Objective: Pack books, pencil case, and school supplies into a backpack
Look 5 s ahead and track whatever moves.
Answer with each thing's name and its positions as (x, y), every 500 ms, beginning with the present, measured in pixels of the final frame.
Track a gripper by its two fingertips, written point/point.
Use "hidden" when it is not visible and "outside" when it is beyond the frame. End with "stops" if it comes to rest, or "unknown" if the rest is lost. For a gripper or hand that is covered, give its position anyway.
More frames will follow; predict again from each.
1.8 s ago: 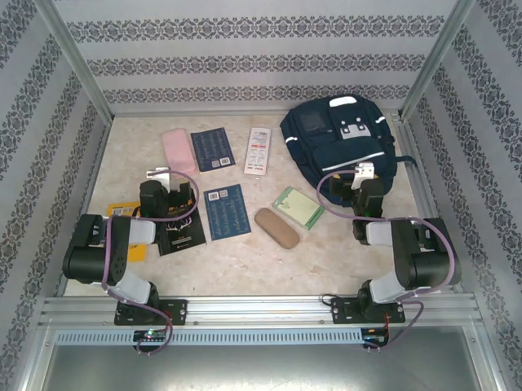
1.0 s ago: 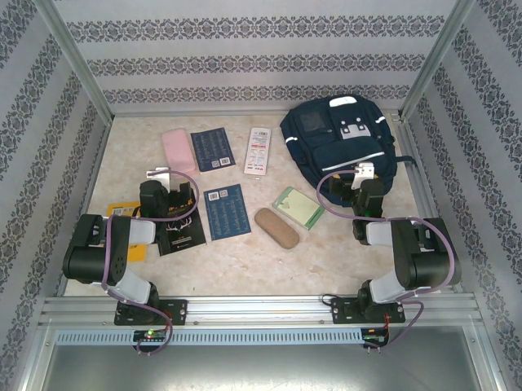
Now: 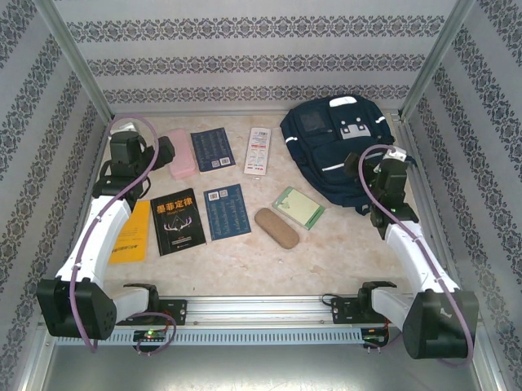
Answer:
navy backpack: (340, 148) (338, 150) (333, 152) (315, 156) (314, 156) (316, 156) (319, 154) (293, 156) (284, 157) stops
blue book with barcodes: (227, 212) (227, 212) (225, 213) (219, 219) stops
green notebook: (299, 208) (299, 208) (294, 210) (271, 221) (271, 221) (271, 221) (271, 221) (265, 224) stops
brown glasses case: (277, 228) (277, 228) (274, 230) (262, 241) (262, 241) (262, 241) (262, 241) (261, 245) stops
white stationery pack: (258, 152) (258, 152) (257, 151) (252, 150) (252, 150) (252, 150) (252, 150) hidden hidden (237, 148) (237, 148)
left gripper: (169, 140)/(173, 155) (172, 144)/(177, 158) (175, 147)/(180, 162) (179, 150)/(183, 165) (229, 165)/(231, 179) (281, 177)/(281, 190) (277, 175)/(278, 188) (244, 168)/(244, 180) (240, 171)/(240, 183) (255, 181)/(256, 192) (260, 180)/(260, 191)
right gripper: (349, 156)/(344, 169) (330, 165)/(326, 177) (304, 173)/(302, 185) (254, 180)/(252, 191) (295, 161)/(292, 177) (321, 169)/(319, 183) (320, 169)/(316, 184) (320, 176)/(316, 189) (324, 173)/(321, 184) (332, 163)/(330, 172) (335, 162)/(333, 169)

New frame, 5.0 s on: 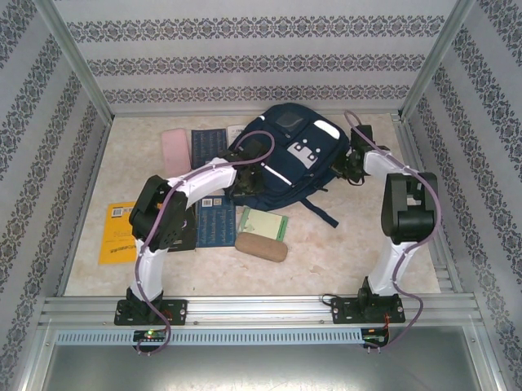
navy backpack: (286, 157) (301, 156) (304, 159) (301, 157) stops
white stationery pack: (237, 148) (252, 136) (261, 129) stops
left gripper: (260, 180)/(260, 191) (262, 160)/(261, 168) (253, 156)/(252, 165) (275, 167)/(275, 175) (297, 178)/(298, 185) (312, 184)/(313, 191) (299, 183)/(300, 190) (257, 182)/(257, 189) (276, 191)/(274, 203) (290, 194)/(287, 204) (291, 197)/(287, 209)
right gripper: (335, 162)/(333, 169) (338, 176)/(336, 182) (325, 185)/(322, 191) (324, 181)/(322, 187) (324, 177)/(322, 183) (324, 174)/(321, 181) (325, 175)/(323, 181) (328, 177)/(326, 182) (329, 177)/(327, 182) (327, 183)/(325, 189) (326, 184)/(324, 190)

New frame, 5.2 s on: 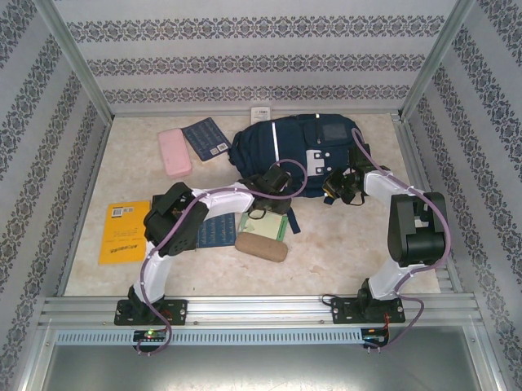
navy backpack: (298, 155) (298, 155) (298, 155) (298, 155) (298, 155) (298, 154) (299, 153) (308, 152) (322, 163) (321, 163) (330, 157)
left gripper: (290, 199)/(286, 211) (291, 198)/(287, 209) (287, 191)/(285, 201) (291, 193)/(289, 203) (292, 193)/(290, 200) (279, 187)/(278, 193) (258, 178)/(258, 183) (272, 187)/(270, 195) (318, 208)/(314, 215) (314, 208)/(310, 215) (282, 187)/(280, 193)
right gripper: (325, 183)/(324, 189) (325, 183)/(324, 189) (325, 183)/(324, 189) (325, 183)/(324, 189) (325, 183)/(324, 189) (327, 183)/(325, 188) (328, 182)/(327, 188) (345, 162)/(345, 169) (333, 191)/(334, 197) (329, 198)/(330, 204) (345, 187)/(346, 194)

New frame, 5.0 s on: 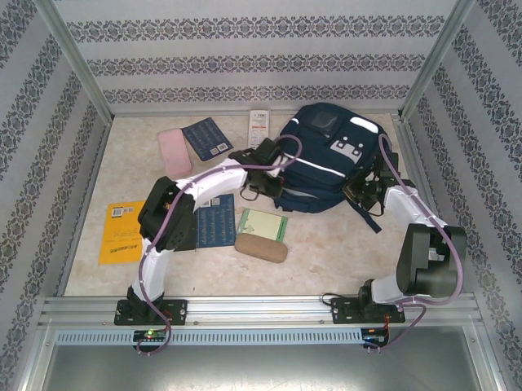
navy backpack: (330, 157) (331, 159) (337, 166) (339, 169) (337, 167) (339, 171) stops
left gripper: (282, 187)/(280, 193) (283, 184)/(281, 191) (311, 198)/(307, 206) (314, 202)/(310, 209) (301, 193)/(297, 201) (311, 202)/(307, 210) (321, 210)/(316, 218) (320, 210)/(315, 218) (318, 208)/(313, 215) (306, 190)/(303, 196) (289, 158)/(288, 164)
right gripper: (345, 187)/(346, 194) (343, 175)/(344, 182) (334, 198)/(336, 205) (340, 209)/(342, 215) (339, 199)/(341, 205) (329, 199)/(332, 206) (327, 204)/(330, 211) (328, 205)/(332, 213) (330, 209)/(333, 216) (340, 204)/(343, 211) (337, 198)/(340, 204)

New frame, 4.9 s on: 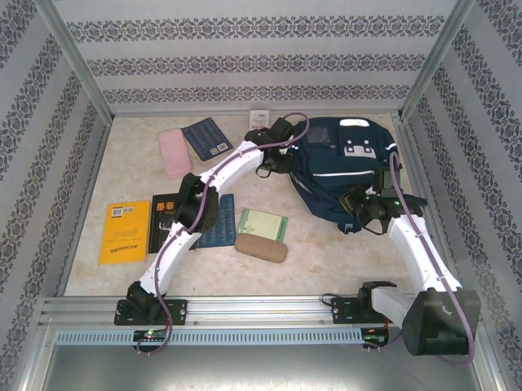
navy backpack: (344, 170) (333, 171) (324, 170) (329, 171) (340, 171) (331, 162) (331, 162) (327, 169) stops
blue book with barcodes: (215, 221) (215, 221) (215, 221) (215, 221) (215, 221) (212, 222) (212, 222) (208, 224) stops
black book with antlers: (173, 222) (173, 222) (173, 222) (173, 222) (172, 223) (170, 223) (170, 223) (166, 224) stops
green notebook: (263, 225) (262, 225) (261, 225) (262, 225) (260, 223) (258, 214) (258, 214) (254, 215) stops
left gripper: (292, 161)/(290, 167) (279, 149)/(278, 156) (273, 153)/(271, 165) (287, 171)/(285, 182) (289, 148)/(287, 158) (273, 133)/(274, 147) (254, 154)/(255, 169) (247, 158)/(249, 173) (243, 161)/(245, 177) (219, 177)/(221, 191) (194, 192)/(197, 204)
right gripper: (342, 198)/(344, 204) (319, 189)/(320, 196) (302, 160)/(298, 171) (324, 182)/(321, 193) (297, 190)/(294, 200) (287, 170)/(283, 181) (314, 158)/(310, 170) (306, 179)/(303, 191) (292, 168)/(290, 183) (263, 176)/(264, 191) (235, 184)/(238, 200)

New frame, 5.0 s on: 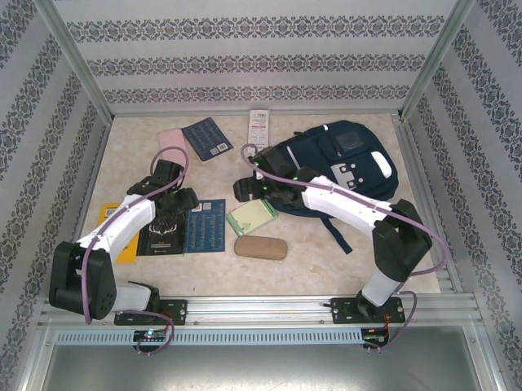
blue book with barcodes: (206, 226) (206, 226) (207, 220) (209, 217) (210, 215) (209, 216) (209, 217) (209, 217) (211, 211) (209, 207) (206, 199)
left gripper: (194, 192)/(197, 204) (190, 213)/(194, 224) (183, 211)/(187, 221) (191, 207)/(196, 217) (197, 205)/(202, 215) (199, 208)/(204, 218) (199, 209)/(204, 218) (198, 209)/(203, 219) (207, 205)/(210, 213) (204, 204)/(207, 210) (201, 199)/(203, 205)
right gripper: (235, 184)/(238, 200) (210, 217)/(214, 231) (211, 209)/(215, 223) (216, 204)/(219, 219) (218, 202)/(221, 217) (215, 203)/(218, 219) (214, 204)/(218, 220) (215, 203)/(218, 219) (217, 200)/(220, 216) (218, 198)/(220, 215) (251, 180)/(253, 196)

